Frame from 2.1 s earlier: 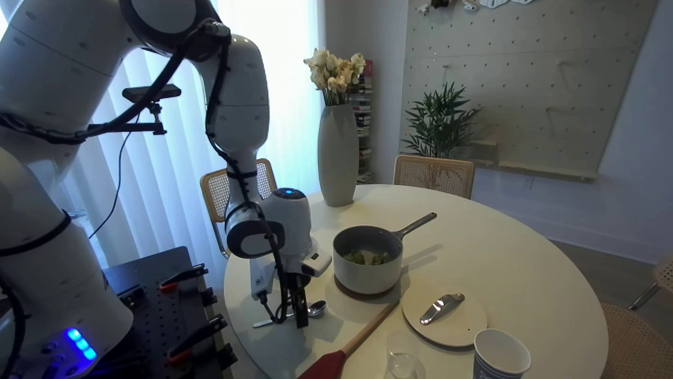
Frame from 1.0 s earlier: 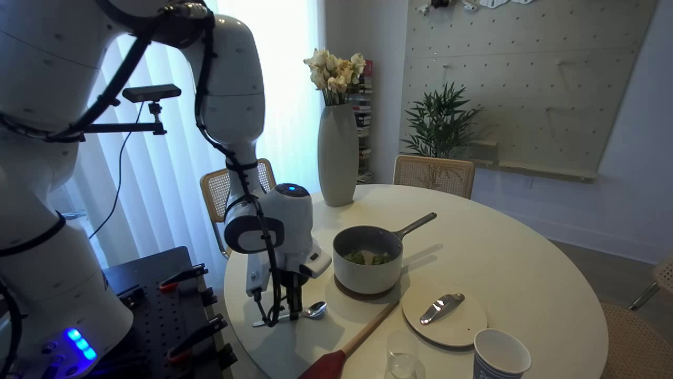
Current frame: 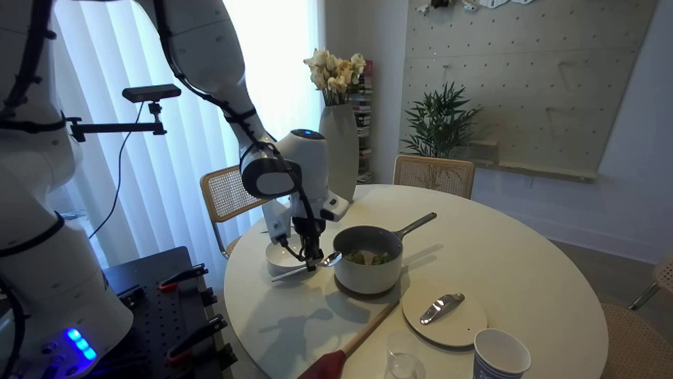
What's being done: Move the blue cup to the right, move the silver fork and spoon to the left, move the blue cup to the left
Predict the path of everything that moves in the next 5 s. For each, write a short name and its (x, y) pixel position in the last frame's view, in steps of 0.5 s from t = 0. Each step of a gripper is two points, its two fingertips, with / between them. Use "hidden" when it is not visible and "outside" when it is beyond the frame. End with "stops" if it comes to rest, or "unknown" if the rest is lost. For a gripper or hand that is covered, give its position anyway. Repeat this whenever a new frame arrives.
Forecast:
silver spoon: (309, 266) (309, 228) (296, 199) (294, 195) (293, 206) (291, 217) (288, 221) (285, 225) (283, 229) stops
gripper: (312, 270)/(311, 268) (312, 232)/(311, 230) (297, 199)/(296, 198) (295, 197)/(295, 196) (297, 214)/(296, 213) (293, 218)/(292, 217) (289, 222)/(289, 221) (286, 227)/(286, 226) (284, 231)/(284, 230) (286, 233)/(286, 232) (285, 236)/(285, 235)

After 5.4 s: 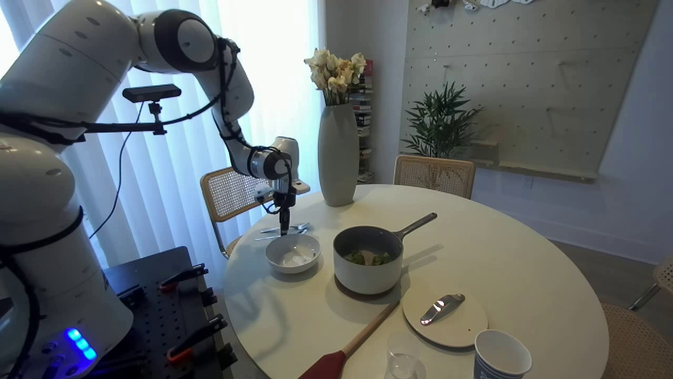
gripper: (285, 238)/(284, 236) (285, 239)/(284, 238) (286, 239)/(286, 238) (289, 238)/(289, 237) (291, 240)/(290, 235) (293, 235)/(291, 225) (297, 216)/(294, 206) (293, 205)/(288, 195) (312, 216)/(302, 206) (377, 259)/(353, 245) (455, 305)/(415, 283)

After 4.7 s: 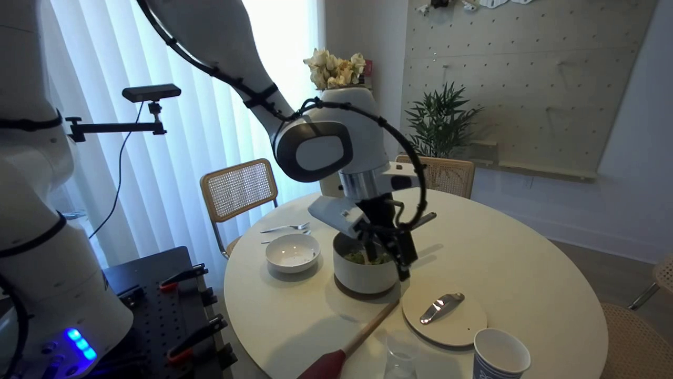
blue paper cup: (500, 365) (500, 365) (500, 365) (500, 365) (500, 365) (507, 361) (513, 353) (508, 310) (465, 266) (396, 239) (326, 212)
gripper: (406, 278)/(376, 262) (469, 310)/(428, 288) (493, 322)/(450, 300) (501, 339)/(457, 316) (500, 337)/(469, 321) (493, 328)/(487, 325) (494, 328)/(493, 328) (502, 288)/(501, 287) (454, 219)/(453, 219) (388, 189)/(387, 189) (315, 178)/(314, 178)

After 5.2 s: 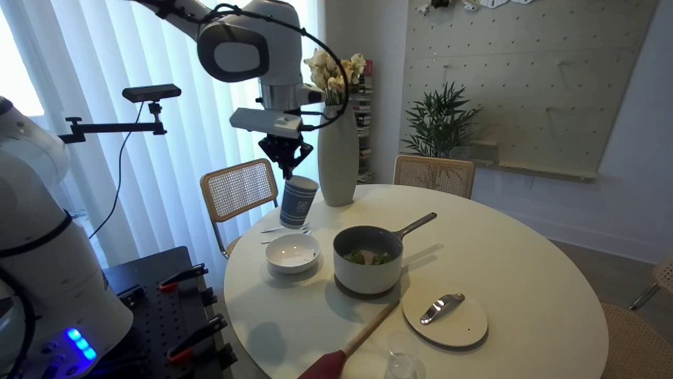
blue paper cup: (298, 201) (286, 213) (298, 224) (301, 243) (302, 257) (301, 268) (299, 277) (290, 281) (286, 282) (289, 282) (293, 282)
gripper: (289, 179)/(288, 178) (278, 186)/(277, 186) (288, 201)/(287, 200) (292, 221)/(292, 221) (293, 236)/(292, 236) (293, 246)/(293, 246) (291, 254)/(290, 254) (281, 257)/(281, 257) (276, 258)/(275, 258) (281, 258)/(281, 258) (286, 259)/(286, 259)

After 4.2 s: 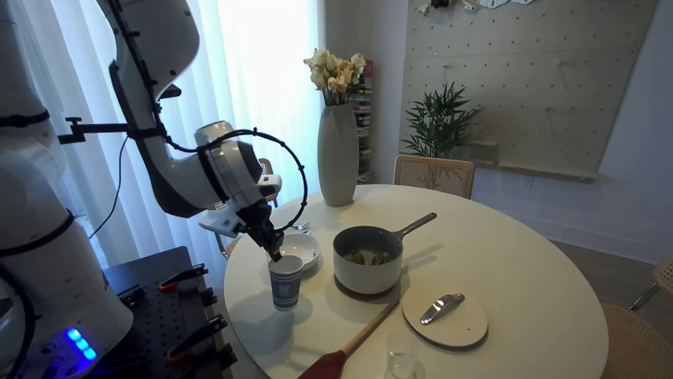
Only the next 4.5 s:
gripper: (277, 258)/(277, 258) (284, 258)/(284, 258) (287, 260)/(285, 259) (293, 265)/(280, 259) (301, 260)/(281, 251) (310, 253)/(288, 244) (323, 259)/(298, 252) (329, 264)/(303, 256) (329, 265)/(303, 257) unknown

